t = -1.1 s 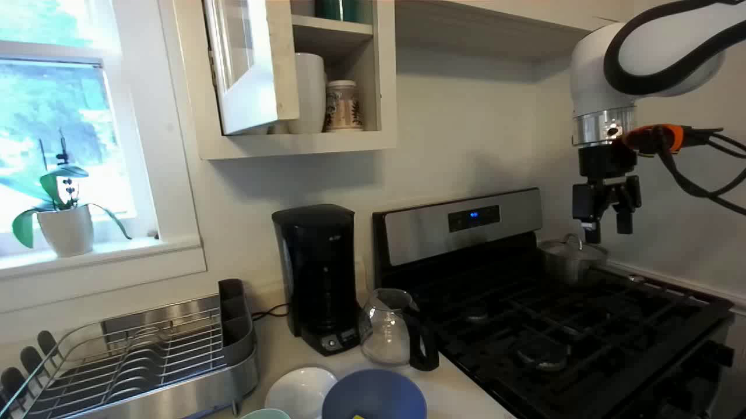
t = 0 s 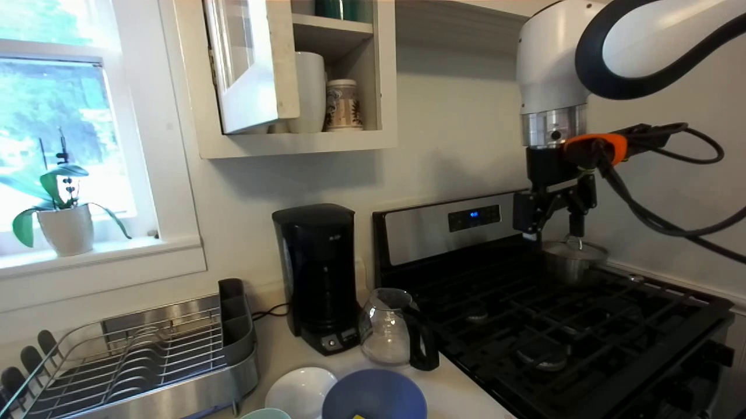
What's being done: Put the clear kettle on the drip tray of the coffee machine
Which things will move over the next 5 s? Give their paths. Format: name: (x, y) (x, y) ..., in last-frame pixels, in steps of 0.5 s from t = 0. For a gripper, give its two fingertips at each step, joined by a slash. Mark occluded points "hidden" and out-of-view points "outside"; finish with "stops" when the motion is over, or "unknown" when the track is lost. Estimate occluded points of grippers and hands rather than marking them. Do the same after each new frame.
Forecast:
clear glass kettle with black handle: (395, 329) (395, 329) (395, 329) (395, 329) (395, 329) (395, 329) (395, 329) (393, 330) (393, 331) (390, 323) (378, 305)
gripper: (575, 235)/(536, 250) (513, 264)/(471, 280) (470, 294)/(434, 310) (457, 308)/(424, 324) (457, 307)/(424, 323) (440, 314)/(407, 327) (426, 318)/(400, 330) (417, 328)/(406, 334) (416, 328)/(405, 333) (414, 323)/(403, 329) (401, 303)/(390, 308)

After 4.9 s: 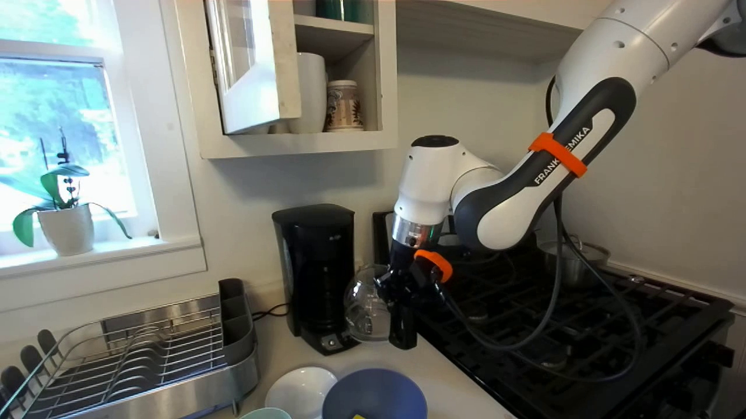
clear glass kettle with black handle: (379, 306) (370, 300) (360, 300) (343, 296) (331, 292) stops
gripper: (403, 305)/(391, 310) (394, 299)/(383, 304) (382, 296)/(371, 301) (365, 292)/(354, 296) (353, 287)/(341, 290) (346, 287)/(334, 291) (353, 292)/(334, 299) (366, 291)/(334, 304) (369, 296)/(336, 309) (375, 298)/(340, 311) (400, 259)/(366, 268)

